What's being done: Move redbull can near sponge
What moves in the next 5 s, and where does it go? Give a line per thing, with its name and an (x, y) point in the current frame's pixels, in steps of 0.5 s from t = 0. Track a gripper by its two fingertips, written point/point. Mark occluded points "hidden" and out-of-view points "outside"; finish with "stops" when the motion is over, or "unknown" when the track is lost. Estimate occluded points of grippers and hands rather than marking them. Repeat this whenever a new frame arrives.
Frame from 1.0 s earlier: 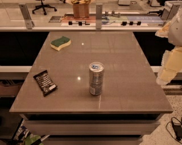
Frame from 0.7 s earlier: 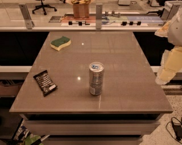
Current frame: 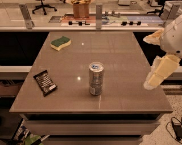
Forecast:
silver Red Bull can: (96, 78) (96, 78) (96, 78) (96, 78) (96, 78) (96, 79) (95, 81) (94, 80) (95, 77) (97, 61) (96, 44)
robot gripper: (144, 39)/(146, 86) (130, 50)/(132, 95) (115, 55)/(117, 98) (103, 57)/(105, 97) (95, 60)/(96, 95) (88, 66)/(88, 90) (86, 70)/(86, 84) (85, 70)/(85, 81) (85, 67)/(85, 76) (88, 52)/(87, 59) (88, 35)/(87, 40)

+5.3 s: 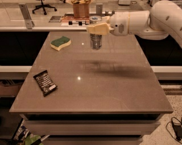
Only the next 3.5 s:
silver Red Bull can: (96, 33) (86, 28) (79, 30) (78, 34) (76, 38) (75, 40) stops
robot gripper: (88, 25)/(87, 28) (78, 21)/(77, 24) (72, 23)/(71, 26) (70, 27)/(69, 30) (68, 30)/(67, 33) (67, 33)/(66, 36) (67, 33)/(65, 36) (67, 31)/(61, 40)

